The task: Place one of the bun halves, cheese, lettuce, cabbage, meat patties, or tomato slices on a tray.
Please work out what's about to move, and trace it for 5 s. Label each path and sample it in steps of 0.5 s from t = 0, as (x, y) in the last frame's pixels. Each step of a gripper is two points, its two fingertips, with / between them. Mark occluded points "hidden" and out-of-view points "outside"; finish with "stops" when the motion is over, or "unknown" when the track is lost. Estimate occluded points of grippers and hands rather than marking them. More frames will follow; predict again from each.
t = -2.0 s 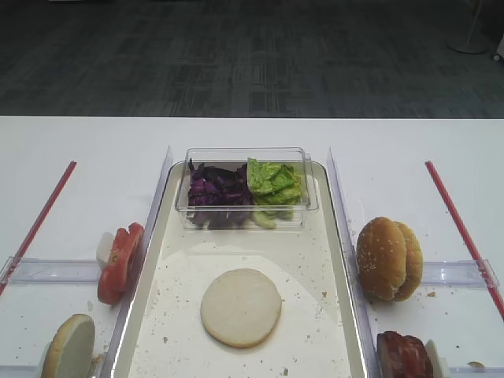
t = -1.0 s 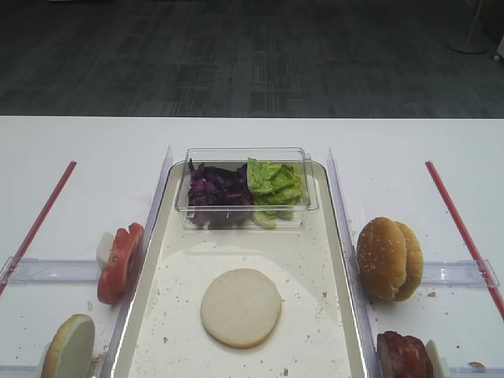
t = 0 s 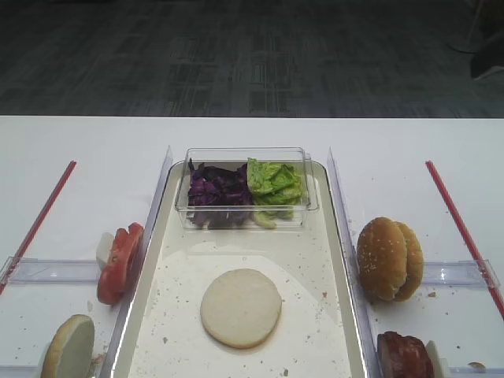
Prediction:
robot's right gripper: (479, 69)/outside (425, 95)/(471, 97) (402, 138)/(443, 140) (397, 156)/(437, 159) (335, 128)/(373, 127) (253, 146)/(291, 139) (244, 148)/(282, 139) (245, 170)/(280, 160) (249, 185)/(282, 173) (255, 184)/(281, 173) (259, 193)/(282, 183)

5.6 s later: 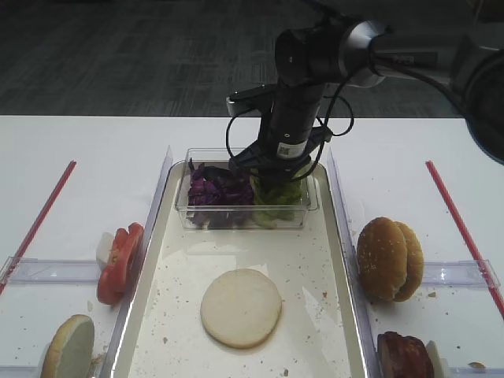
green lettuce leaf: (276, 182) (277, 182) (278, 177) (274, 160) (265, 147) (263, 140) (250, 139) (239, 160) (240, 200) (242, 240) (238, 262)
robot's right gripper: (264, 191)/(278, 185) (270, 190)/(275, 188) (274, 183)/(278, 182) (271, 161)/(275, 159) (258, 143)/(262, 142) (255, 144)/(259, 143) (249, 128)/(253, 127) (225, 156)/(230, 154) (226, 220)/(232, 217) (226, 245)/(233, 241) (222, 278)/(228, 274)

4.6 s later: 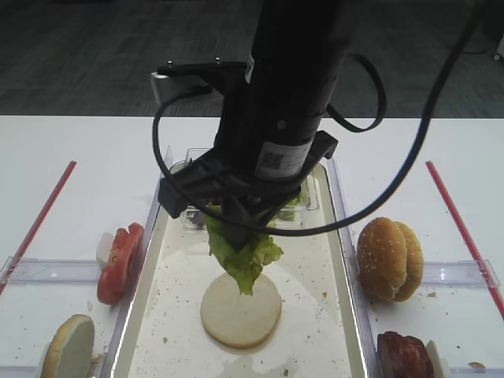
green lettuce leaf: (242, 248) (237, 265) (233, 283) (230, 293) (230, 294) (235, 297) (239, 301) (238, 302) (237, 300) stops
robot's right gripper: (226, 246)/(232, 243) (221, 285)/(226, 281) (213, 299)/(219, 295) (218, 290)/(223, 287) (216, 296)/(222, 293) (219, 300)/(224, 297) (229, 295)/(234, 291) (226, 296)/(234, 290) (218, 300)/(247, 277) (218, 307)/(260, 270) (226, 298)/(267, 261)

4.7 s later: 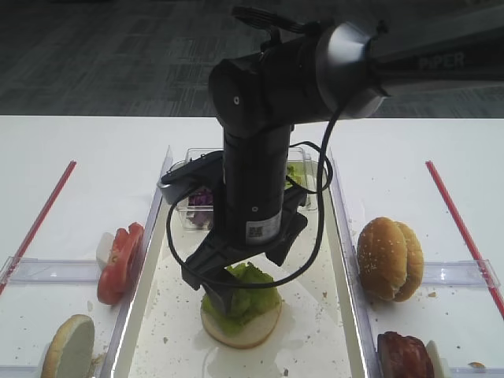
robot's right gripper: (220, 309)/(262, 272) (214, 267)/(255, 231) (194, 228)/(237, 194) (252, 187)/(294, 165) (343, 149)/(387, 137) (417, 134)/(465, 128) (428, 131)/(476, 129) (444, 99)/(496, 97) outside outside outside

